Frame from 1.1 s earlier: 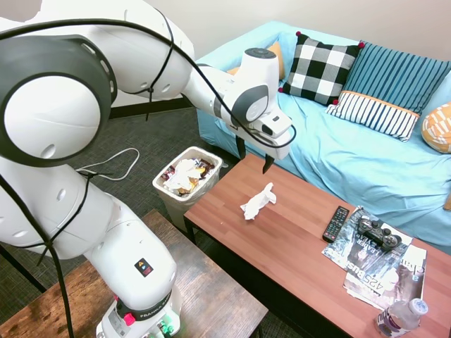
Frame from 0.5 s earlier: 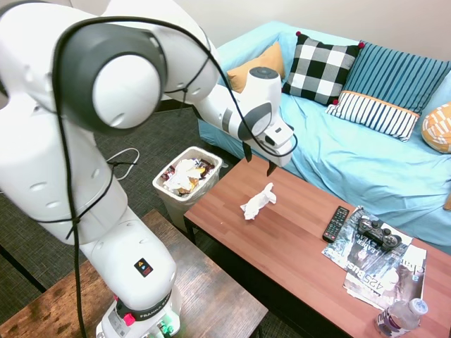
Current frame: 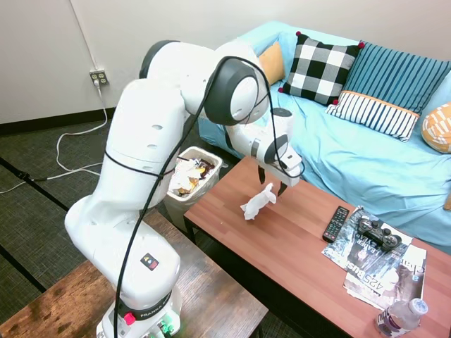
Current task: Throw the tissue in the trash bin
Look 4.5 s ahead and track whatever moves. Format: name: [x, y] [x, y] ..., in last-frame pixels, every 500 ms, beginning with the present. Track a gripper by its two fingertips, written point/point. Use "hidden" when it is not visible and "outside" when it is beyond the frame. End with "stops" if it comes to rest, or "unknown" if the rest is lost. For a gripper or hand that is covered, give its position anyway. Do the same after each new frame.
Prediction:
crumpled white tissue: [258, 201] [258, 201] [258, 201] [258, 204] [263, 205] [233, 180] [203, 155] [201, 159] [200, 164] [198, 168]
robot gripper: [262, 183]/[278, 196] [259, 189]/[275, 201] [259, 194]/[271, 205] [260, 196]/[265, 202] [266, 194]/[268, 196] [234, 170]/[237, 172] [202, 146]/[206, 147] [198, 149]/[203, 151] [194, 152]/[200, 154] [190, 155]/[197, 157]

